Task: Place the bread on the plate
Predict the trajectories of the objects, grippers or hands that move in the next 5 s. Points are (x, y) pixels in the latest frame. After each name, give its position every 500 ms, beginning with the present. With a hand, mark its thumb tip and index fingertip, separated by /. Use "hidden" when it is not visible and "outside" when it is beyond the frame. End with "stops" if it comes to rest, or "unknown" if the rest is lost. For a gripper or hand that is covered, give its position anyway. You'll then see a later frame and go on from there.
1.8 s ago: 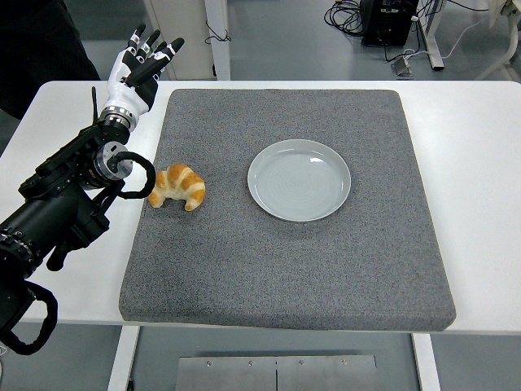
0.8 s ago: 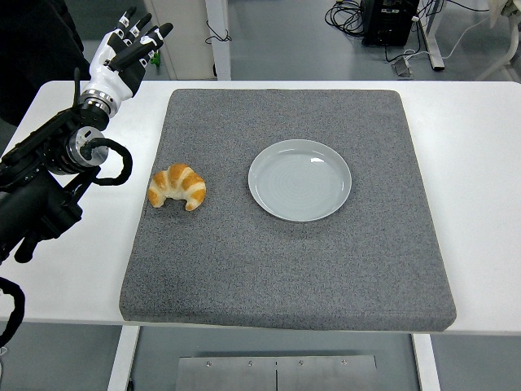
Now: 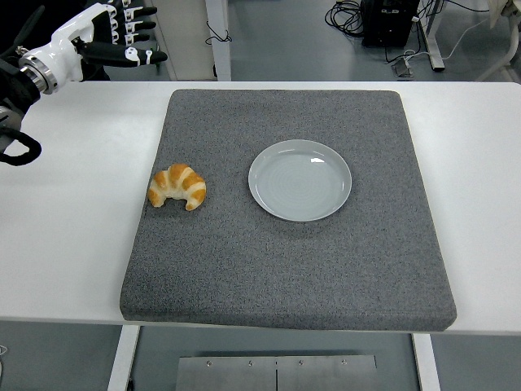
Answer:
croissant: (177, 186) (177, 186) (177, 186) (177, 186) (177, 186) (177, 186) (177, 186) (178, 184) (182, 179) (177, 142) (169, 85)
black and white robot hand: (165, 57)/(146, 0) (160, 111)/(164, 33) (172, 156)/(192, 81) (171, 181)/(198, 110) (170, 196)/(198, 128) (172, 207)/(201, 142) (174, 208)/(201, 146) (177, 202)/(201, 152) (183, 196)/(203, 162) (180, 158)/(197, 128) (172, 102)/(189, 69)

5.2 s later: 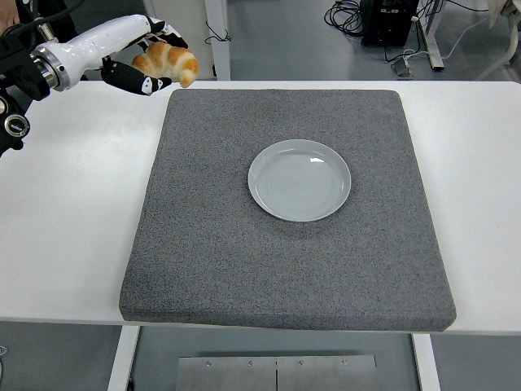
croissant: (166, 64) (200, 36) (272, 65) (302, 102) (295, 146) (296, 166) (303, 178) stops
black and white robot hand: (170, 81)/(186, 46) (203, 56)/(222, 19) (272, 85)/(297, 49) (302, 120)/(329, 90) (295, 160)/(318, 134) (296, 178)/(318, 155) (304, 191)/(325, 166) (300, 192)/(322, 169) (299, 194)/(323, 161) (295, 194)/(326, 128) (307, 160)/(320, 86)

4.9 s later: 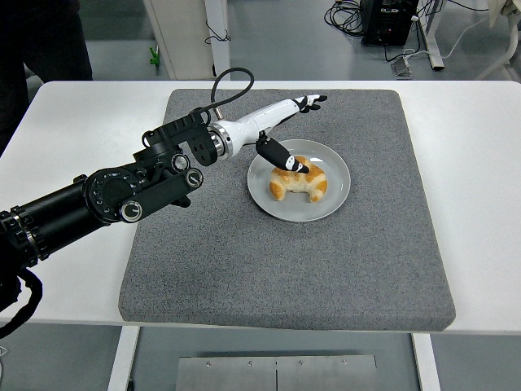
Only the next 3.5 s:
black and white robot hand: (308, 171)/(326, 98) (304, 119)/(298, 45) (277, 81)/(253, 19) (230, 52)/(194, 7) (197, 44)/(155, 17) (190, 51)/(150, 34) (197, 54)/(159, 40) (198, 53)/(160, 40)

